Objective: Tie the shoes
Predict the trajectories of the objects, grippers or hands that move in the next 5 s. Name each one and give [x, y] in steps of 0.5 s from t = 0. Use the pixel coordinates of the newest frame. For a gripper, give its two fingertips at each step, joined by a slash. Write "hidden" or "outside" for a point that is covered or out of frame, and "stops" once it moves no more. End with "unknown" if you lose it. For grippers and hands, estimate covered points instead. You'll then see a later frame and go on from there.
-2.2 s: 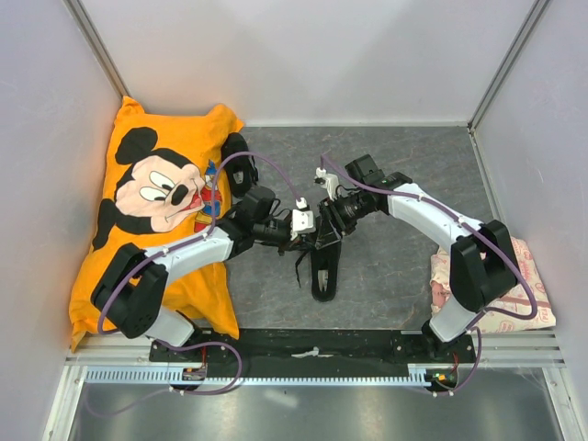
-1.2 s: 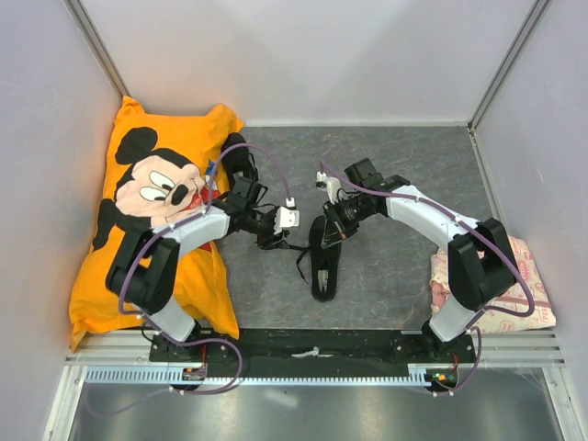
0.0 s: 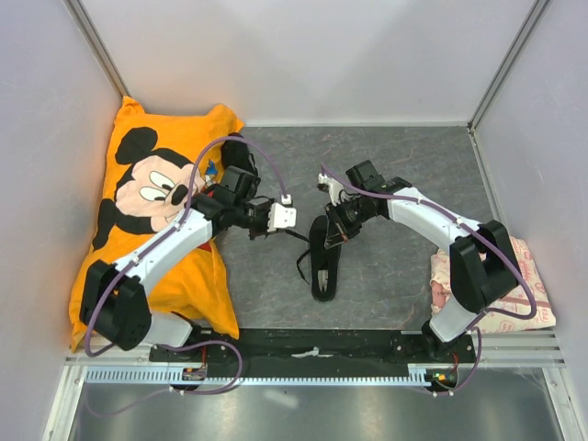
black shoelace: [307, 250] [311, 256] [318, 260] [323, 262] stops
robot's left gripper: [285, 231]/[285, 231] [300, 273]/[300, 273] [335, 293]/[335, 293] [359, 277]/[359, 277] [355, 263]/[354, 277] [308, 225]/[310, 233] [314, 239]/[315, 247] [318, 246]/[318, 246] [320, 249]/[320, 249] [322, 242]/[322, 242] [318, 238]/[318, 238]
robot's right gripper: [326, 245]/[326, 245] [326, 243]/[326, 243] [324, 242]/[324, 242] [324, 243]/[324, 243] [323, 243]/[323, 243] [322, 244]/[322, 244] [318, 245]/[318, 245] [319, 244]/[319, 244] [323, 250]/[328, 244] [327, 258]/[334, 250] [332, 269]/[338, 262]

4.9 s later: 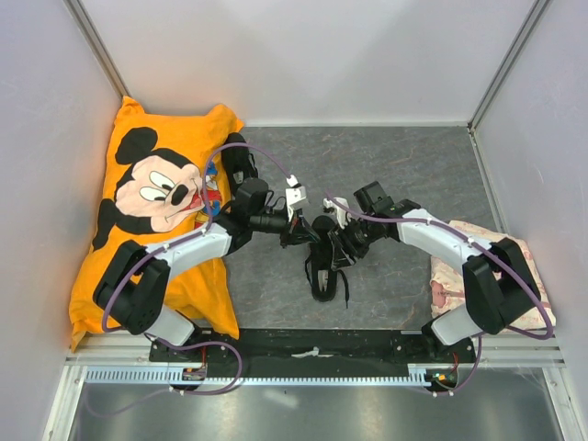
robot's left gripper: [319, 239]/[319, 239] [311, 239]/[311, 239] [303, 244]/[303, 244] [307, 246]/[307, 247] [288, 229]/[295, 242] [303, 239]/[307, 257] [314, 246]/[317, 264] [314, 244]/[318, 262] [318, 252]/[321, 265] [318, 254]/[320, 263] [319, 259]/[319, 259]
robot's right gripper: [332, 267]/[339, 259] [336, 265]/[336, 265] [343, 268]/[343, 268] [341, 267]/[341, 267] [332, 262]/[332, 262] [325, 264]/[325, 264] [323, 261]/[323, 261] [321, 259]/[321, 259] stops

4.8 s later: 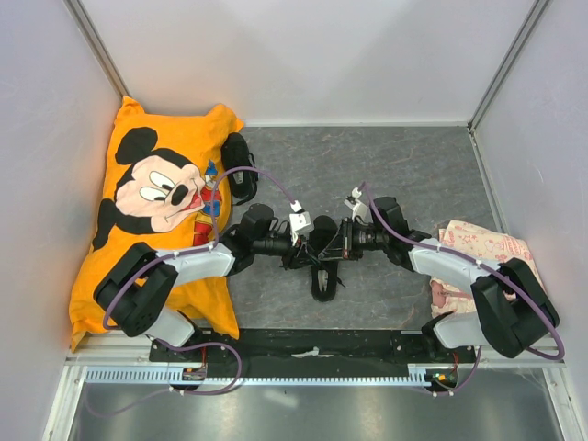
robot's right gripper: [319, 257]/[319, 257] [319, 257]/[325, 258] [320, 249]/[324, 248] [316, 254]/[322, 252] [318, 252]/[322, 244] [319, 258]/[321, 249] [319, 255]/[319, 255] [318, 258]/[319, 253] [319, 260]/[319, 251] [318, 259]/[318, 257] [317, 256]/[317, 256]

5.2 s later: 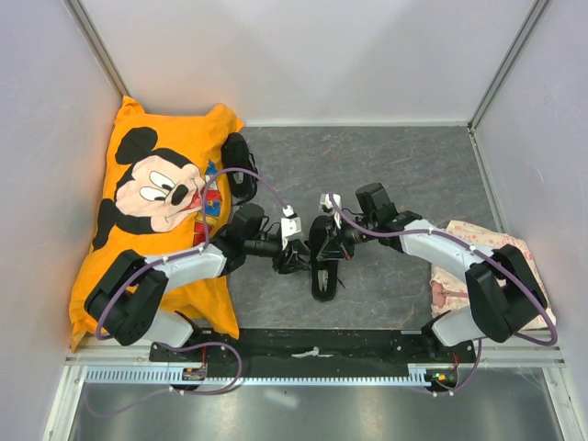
robot's left gripper: [310, 254]/[311, 266] [315, 249]/[318, 261] [315, 255]/[317, 261] [317, 256]/[317, 259] [316, 258]/[316, 258] [316, 260]/[316, 260] [316, 260]/[316, 260] [316, 260]/[316, 260] [318, 255]/[318, 255] [319, 256]/[319, 256] [324, 252]/[324, 252]
robot's right gripper: [317, 257]/[317, 257] [316, 255]/[316, 255] [315, 254]/[315, 254] [316, 254]/[316, 254] [318, 255]/[319, 253] [326, 244]/[328, 240] [323, 256]/[326, 250] stops

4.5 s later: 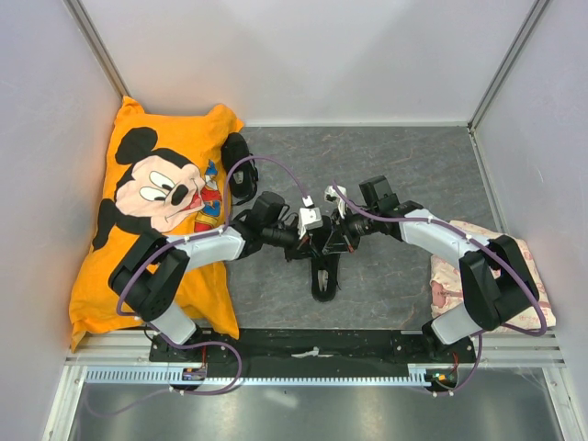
robot's left gripper: [319, 256]/[319, 256] [325, 252]/[325, 252] [325, 252]/[325, 252] [326, 251]/[326, 251] [326, 253]/[326, 253] [325, 252]/[325, 253] [305, 247]/[305, 261] [315, 231]/[312, 246] [319, 235]/[314, 248] [315, 245]/[315, 245] [304, 252]/[304, 252]
robot's right gripper: [324, 251]/[324, 251] [324, 253]/[325, 250] [333, 239]/[336, 236] [330, 247]/[332, 244] [326, 248]/[329, 243] [327, 247]/[327, 247] [329, 248]/[329, 248] [329, 247]/[329, 247] [329, 247]/[329, 247] [329, 247]/[329, 247] [339, 251]/[339, 251]

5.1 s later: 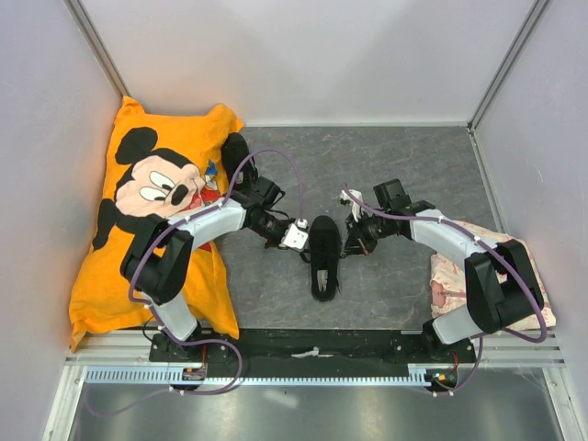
robot's left gripper: [300, 251]/[300, 251] [291, 251]/[291, 251] [290, 250]/[290, 250] [289, 252]/[289, 252] [289, 251]/[289, 251] [290, 234]/[284, 253] [282, 232]/[280, 250] [294, 253]/[293, 268] [306, 244]/[305, 256] [312, 245]/[312, 247] [311, 249]/[311, 249]
robot's right gripper: [342, 254]/[342, 254] [350, 253]/[350, 253] [356, 254]/[356, 254] [356, 256]/[356, 256] [357, 257]/[357, 257] [347, 253]/[354, 244] [348, 243]/[360, 224] [345, 245]/[359, 233] [344, 256]/[357, 248] stops

